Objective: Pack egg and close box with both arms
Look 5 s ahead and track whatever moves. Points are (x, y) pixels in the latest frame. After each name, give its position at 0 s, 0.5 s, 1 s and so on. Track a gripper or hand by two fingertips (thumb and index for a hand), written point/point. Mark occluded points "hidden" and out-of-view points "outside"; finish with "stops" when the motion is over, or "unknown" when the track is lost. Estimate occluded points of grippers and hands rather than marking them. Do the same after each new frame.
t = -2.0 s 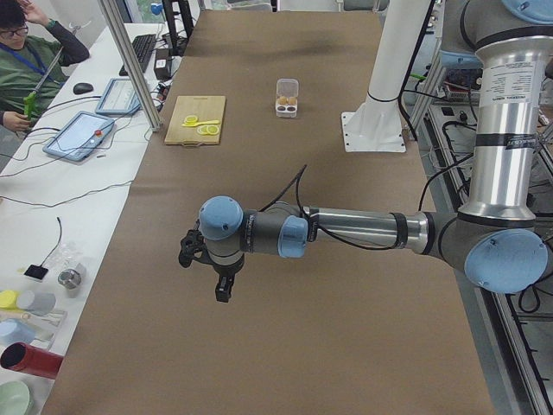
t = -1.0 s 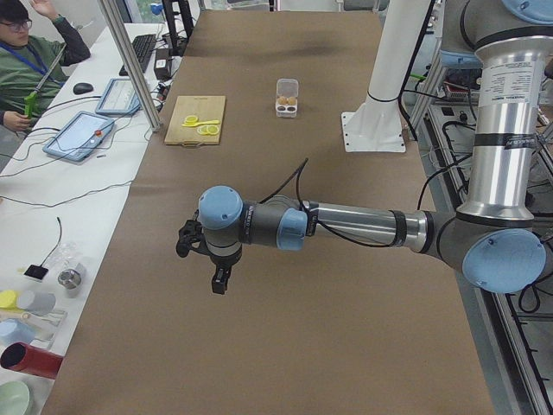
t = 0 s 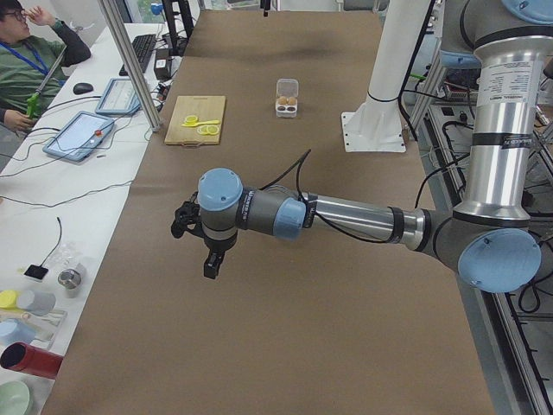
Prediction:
human hand on the left: (29, 117)/(33, 122) (28, 120)/(32, 125) (27, 124)/(32, 127) (26, 126)/(31, 130) (26, 127)/(30, 131) stops
human hand on the right: (30, 20)/(22, 11) (27, 22)/(19, 14) (23, 24)/(15, 16) (22, 25)/(15, 18) stops
robot's left gripper: (215, 273)/(227, 244) (210, 266)/(222, 238) (234, 249)/(237, 223) (264, 228)/(263, 205) (282, 229)/(282, 208) (285, 230)/(286, 214) stops
robot's right gripper: (265, 20)/(262, 12) (263, 27)/(260, 19) (261, 41)/(261, 33) (262, 48)/(263, 39) stops

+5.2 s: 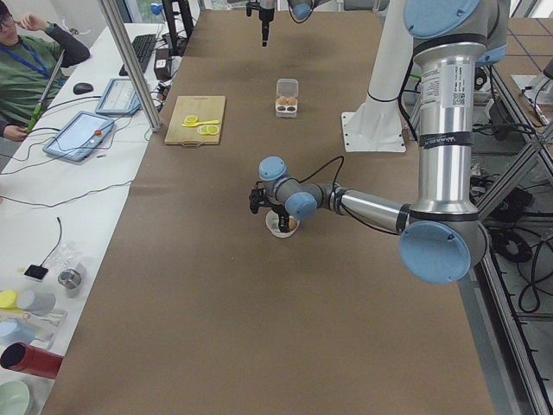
human hand on the right: (21, 26)/(14, 21) (21, 25)/(15, 18) (22, 24)/(16, 15) (22, 23)/(17, 14) (22, 24)/(17, 16) (22, 23)/(17, 15) (22, 22)/(18, 13) stops
robot's left gripper: (287, 232)/(287, 217) (287, 230)/(288, 219) (287, 228)/(287, 218) (283, 216)/(284, 205) (269, 194)/(273, 183) (256, 155)/(262, 145) (268, 121)/(274, 111) (282, 110)/(289, 102) (284, 100)/(291, 93) (285, 103)/(291, 96) (287, 106)/(294, 99)

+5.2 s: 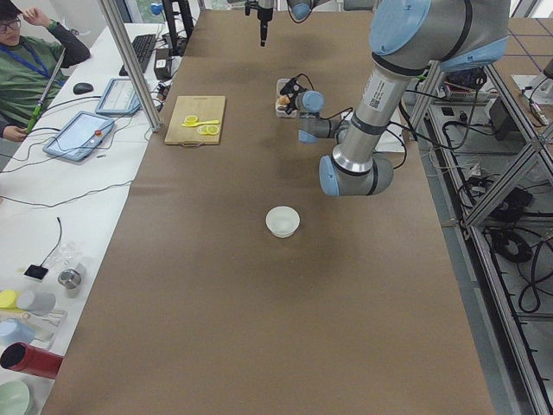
human hand on the right: (26, 20)/(22, 12) (25, 21)/(19, 13) (23, 23)/(17, 15) (21, 24)/(13, 16) (20, 26)/(14, 19) stops
robot's left gripper: (288, 106)/(295, 99) (288, 105)/(295, 98) (288, 105)/(294, 97) (287, 105)/(295, 96) (286, 103)/(295, 93) (288, 94)/(293, 86) (283, 87)/(283, 87) (268, 95)/(268, 95) (250, 108)/(250, 108) (249, 113)/(249, 113) (237, 123)/(237, 123)
robot's right gripper: (261, 50)/(261, 41) (261, 50)/(261, 41) (261, 50)/(261, 42) (261, 51)/(261, 42) (261, 51)/(261, 42) (261, 51)/(261, 42) (261, 60)/(262, 52) (271, 72)/(272, 65) (281, 90)/(282, 83) (279, 91)/(280, 86) (265, 74)/(267, 68)

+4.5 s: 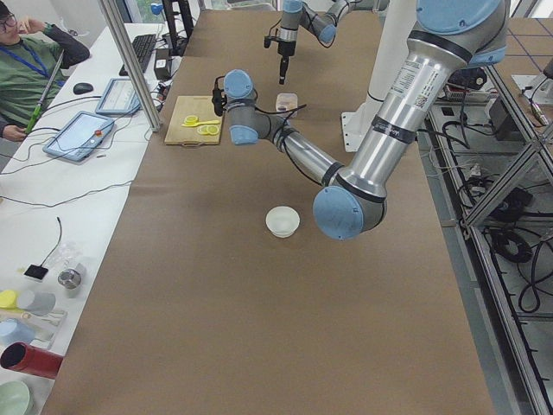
robot's left gripper: (249, 113)/(249, 113) (237, 123)/(237, 123) (228, 167)/(228, 167) (222, 221)/(224, 212) (216, 276)/(224, 249) (227, 299)/(235, 268) (231, 304)/(238, 272) (230, 301)/(237, 269) (233, 297)/(240, 266) (231, 291)/(239, 260) (231, 290)/(239, 260)
robot's right gripper: (279, 91)/(280, 86) (265, 74)/(267, 68) (258, 58)/(258, 49) (251, 45)/(250, 34) (247, 29)/(246, 19) (251, 22)/(250, 13) (258, 21)/(257, 13) (267, 20)/(267, 11) (271, 19)/(271, 10) stops

